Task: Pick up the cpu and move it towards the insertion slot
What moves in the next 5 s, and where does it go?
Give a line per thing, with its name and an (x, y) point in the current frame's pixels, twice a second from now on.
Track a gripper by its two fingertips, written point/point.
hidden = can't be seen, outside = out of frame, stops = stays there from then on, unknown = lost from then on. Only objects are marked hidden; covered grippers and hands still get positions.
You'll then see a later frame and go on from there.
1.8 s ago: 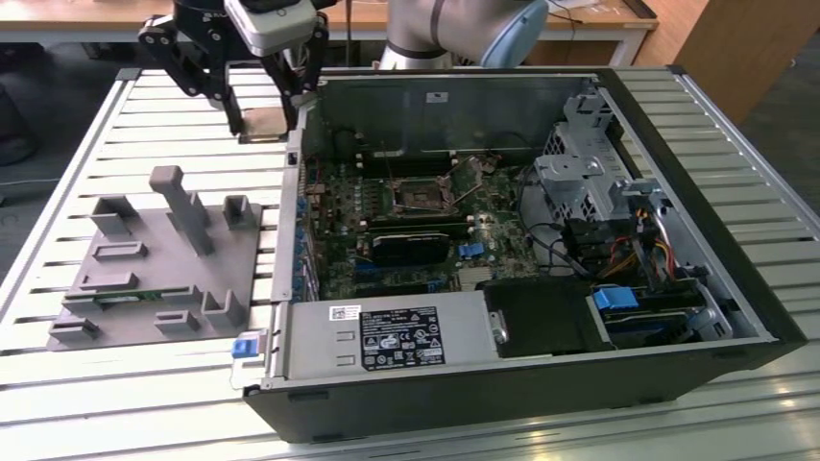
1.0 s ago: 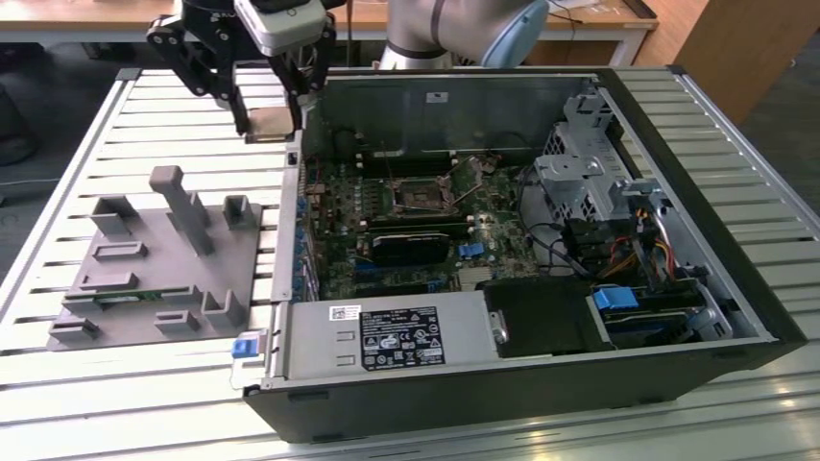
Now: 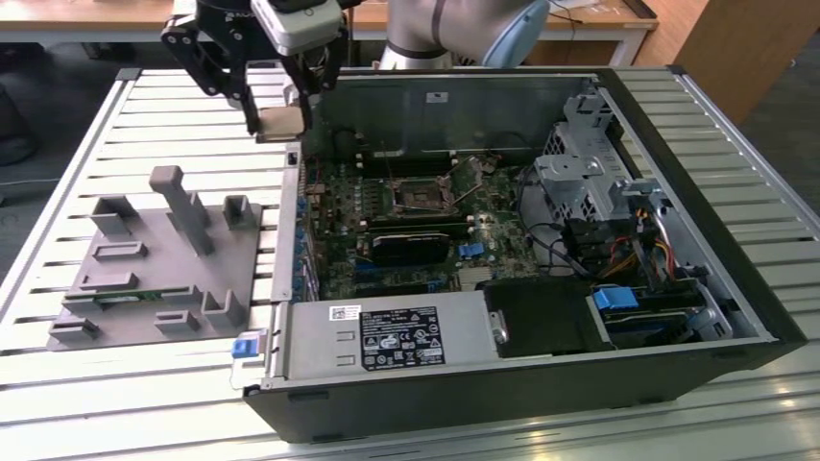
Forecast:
square silver CPU: (279, 123) (284, 122) (290, 121) (296, 120) (303, 119) (310, 118) (316, 117) (321, 115) (327, 114) (334, 114) (341, 113)
gripper: (305, 122)/(258, 124) (309, 121)/(263, 124) (313, 121)/(266, 123) (318, 120)/(272, 123) (325, 119)/(279, 121) (333, 116)/(288, 119) (339, 115)/(294, 117) (344, 114)/(300, 116) (349, 113)/(305, 116) (357, 113)/(313, 115) (364, 112)/(319, 115)

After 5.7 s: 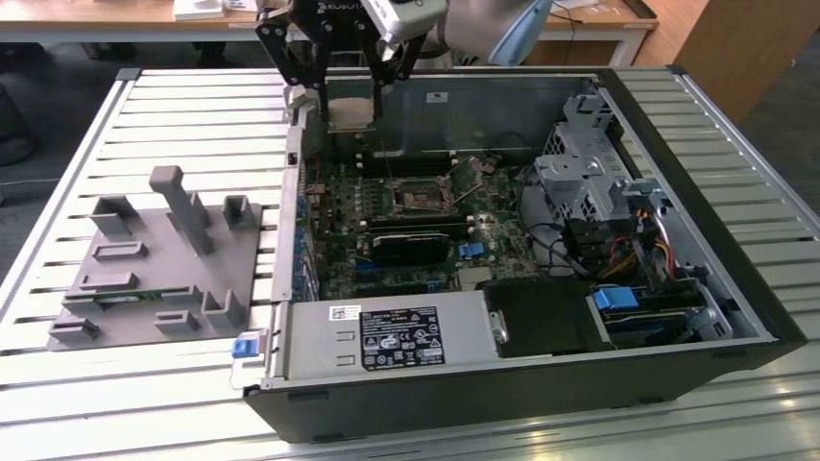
square silver CPU: (351, 113) (360, 112) (369, 111) (379, 110) (386, 109) (391, 107) (395, 105) (397, 101) (399, 98) (401, 95) (404, 92)
gripper: (373, 112)/(329, 114) (381, 111)/(337, 113) (391, 110)/(348, 112) (401, 109)/(358, 111) (407, 108)/(365, 110) (412, 106)/(370, 108) (415, 103)/(373, 106) (417, 100)/(376, 103) (419, 98)/(377, 100) (420, 94)/(379, 97) (422, 90)/(382, 93)

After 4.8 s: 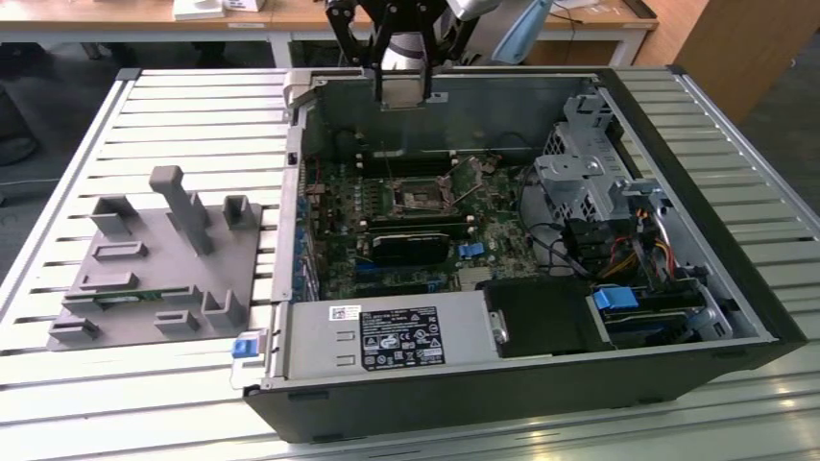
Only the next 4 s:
square silver CPU: (402, 93) (406, 89) (409, 86) (412, 84) (417, 83) (421, 82) (426, 82) (431, 81) (434, 81)
gripper: (421, 92)/(381, 94) (424, 88)/(384, 91) (427, 85)/(388, 88) (431, 82)/(392, 84) (436, 80)/(397, 82) (442, 79)/(403, 81) (447, 79)/(409, 81) stops

